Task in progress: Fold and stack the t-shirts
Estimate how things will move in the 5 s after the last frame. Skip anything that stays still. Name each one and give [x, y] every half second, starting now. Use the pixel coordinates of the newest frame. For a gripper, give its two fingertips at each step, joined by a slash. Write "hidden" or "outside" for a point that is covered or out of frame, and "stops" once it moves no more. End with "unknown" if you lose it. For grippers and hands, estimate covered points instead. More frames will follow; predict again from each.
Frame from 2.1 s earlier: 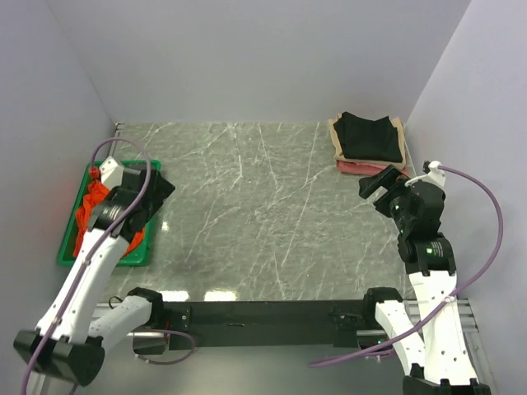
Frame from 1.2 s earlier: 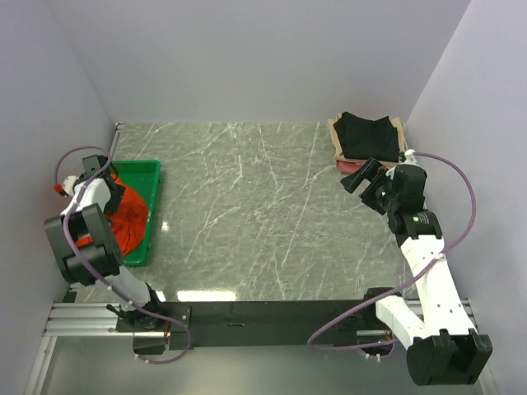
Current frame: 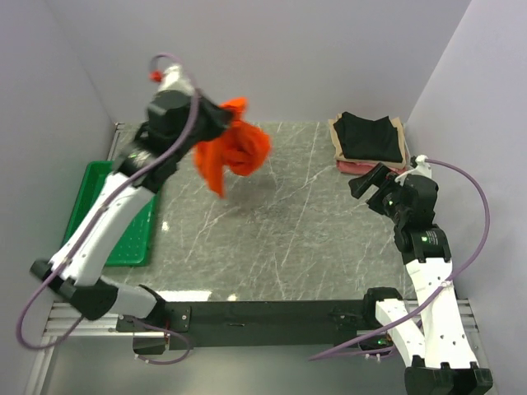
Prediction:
orange t-shirt: [232, 148] [276, 195] [273, 201] [273, 201] [273, 201] [273, 201] [273, 202] [271, 201] [263, 194] [249, 185] [275, 237]
robot's left gripper: [233, 113]/[233, 113] [201, 159]/[224, 145] [191, 203]/[213, 188] [235, 151]/[259, 146] [253, 167]/[269, 168] [257, 169]/[257, 169] [243, 168]/[243, 168] [223, 171]/[223, 171] [177, 146]/[177, 146] [39, 135]/[39, 135] [124, 104]/[124, 104]
robot's right gripper: [351, 181]/[373, 193] [357, 184]/[380, 198] [336, 206]/[358, 218] [333, 204]/[354, 217] [336, 202]/[355, 216] [338, 202]/[357, 216] [337, 210]/[353, 221] [335, 216]/[337, 217] [363, 176]/[363, 176] [454, 163]/[454, 163] [402, 121]/[402, 121]

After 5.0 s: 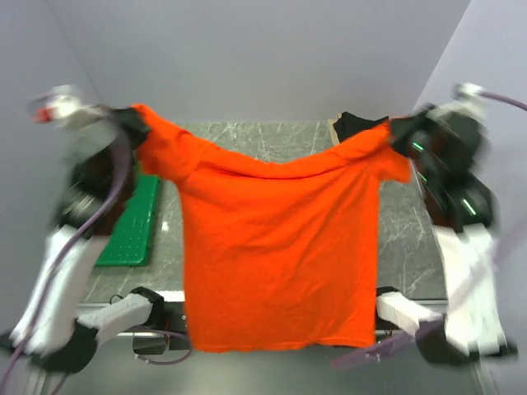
orange t-shirt: [277, 240] [270, 214] [259, 197] [259, 195] [261, 197] [263, 206] [264, 207] [268, 206] [279, 200] [286, 196] [287, 196]
robot's left gripper: [136, 107]/[136, 107] [164, 169]/[186, 149] [207, 174]/[230, 162] [204, 236]/[228, 223] [231, 258]/[255, 248] [295, 287]/[321, 292] [232, 218]/[258, 210] [184, 218]/[208, 201] [181, 221]/[204, 205] [179, 204]/[199, 187] [185, 205]/[199, 194]
robot's right gripper: [390, 120]/[390, 120] [330, 157]/[353, 166] [297, 198]/[321, 204] [286, 198]/[308, 202] [258, 192]/[280, 192] [244, 197]/[264, 195] [278, 201]/[300, 203] [281, 219]/[302, 224] [313, 192]/[332, 203] [344, 192]/[362, 205] [348, 192]/[369, 205]

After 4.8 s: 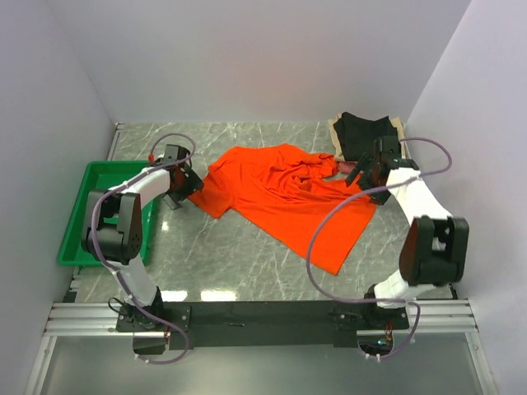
orange t-shirt: [287, 196] [287, 196] [285, 197] [282, 200] [282, 201] [272, 194] [240, 191] [238, 218] [265, 230] [274, 221] [275, 223]
robot's left gripper: [181, 205]/[199, 191] [195, 195]/[195, 195] [185, 218]/[185, 218] [186, 238]/[186, 238] [186, 234]/[186, 234] [178, 207]/[178, 207] [96, 125]/[96, 125] outside [174, 95]/[174, 95] [222, 135]/[222, 135] [209, 147]/[209, 147]
robot's right gripper: [349, 186]/[369, 200] [340, 211]/[364, 222] [323, 259]/[348, 266] [326, 261]/[350, 272] [328, 272]/[343, 280] [335, 239]/[335, 239] [398, 167]/[398, 167] [446, 170]/[446, 170] [380, 151]/[380, 151] [348, 168]/[348, 168] [350, 167]/[350, 167]

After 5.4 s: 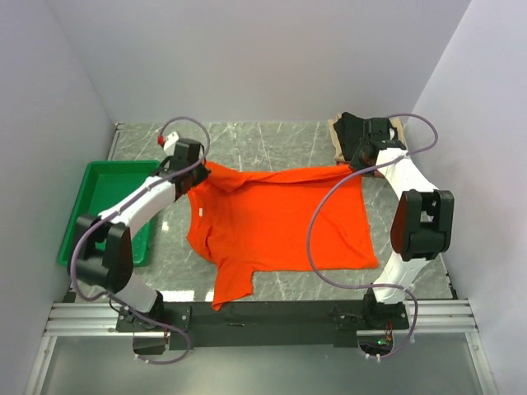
orange t-shirt: [276, 224] [277, 227] [278, 230] [277, 230] [272, 228] [267, 226] stops
robot's left gripper: [204, 173]/[204, 173] [196, 211]/[196, 211] [188, 241]/[211, 223] [200, 188]/[222, 172] [195, 192]/[214, 175] [184, 193]/[203, 176] [176, 206]/[197, 188] [201, 279]/[222, 269] [215, 286]/[215, 286] [234, 257]/[251, 257] [209, 262]/[239, 256]
robot's right gripper: [355, 171]/[355, 171] [363, 181]/[363, 181] [356, 203]/[371, 210] [335, 181]/[354, 191] [327, 188]/[345, 196] [323, 182]/[342, 189] [312, 189]/[333, 194] [307, 217]/[327, 221] [309, 219]/[329, 223] [314, 219]/[334, 224] [314, 220]/[334, 225]

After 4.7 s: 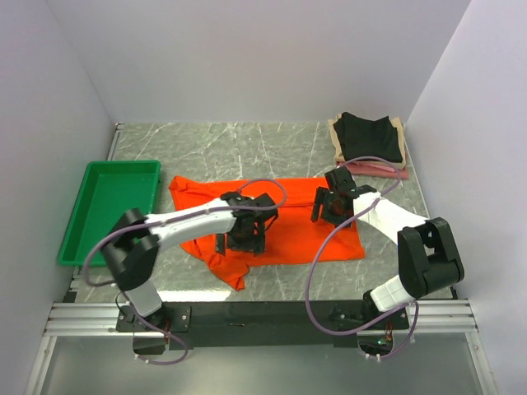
robot's left gripper: [225, 254]/[254, 255] [208, 275]/[234, 268] [229, 284]/[231, 284] [217, 281]/[217, 281] [197, 279]/[229, 271] [189, 224]/[212, 208] [193, 206]/[215, 191] [185, 180]/[207, 167] [178, 177]/[194, 167] [173, 188]/[189, 179] [181, 185]/[181, 185]
robot's right gripper: [314, 220]/[334, 225] [314, 220]/[334, 225] [314, 222]/[334, 227] [317, 223]/[337, 229] [319, 220]/[339, 226] [310, 189]/[329, 195] [314, 186]/[332, 192] [325, 174]/[343, 180] [337, 166]/[355, 173] [341, 171]/[358, 178] [338, 182]/[351, 186]

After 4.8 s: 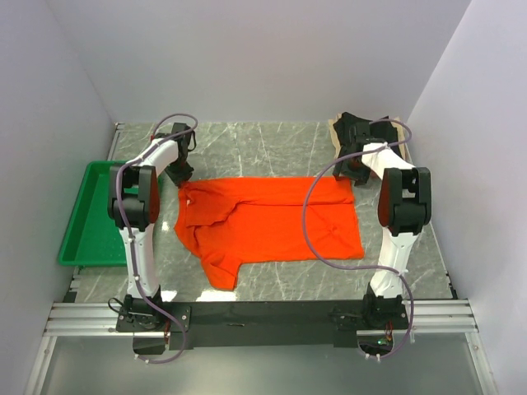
orange t-shirt: [264, 223] [264, 223] [263, 213] [254, 170] [255, 188] [261, 236] [264, 241] [264, 241] [266, 242] [263, 236] [260, 225]
robot's left gripper: [179, 187]/[183, 184] [180, 185]/[181, 185] [174, 170]/[174, 170] [141, 137]/[141, 137] [70, 144]/[70, 144] [171, 171]/[176, 166] [179, 172]/[200, 155] [190, 204]/[211, 189] [188, 209]/[209, 194] [187, 208]/[207, 192] [189, 185]/[209, 170]
robot's right gripper: [338, 179]/[355, 184] [340, 183]/[341, 183] [345, 174]/[345, 174] [384, 139]/[384, 139] [432, 157]/[432, 157] [362, 174]/[362, 174] [338, 166]/[360, 175] [326, 193]/[347, 203] [342, 197]/[363, 209] [331, 196]/[352, 205] [326, 181]/[343, 188]

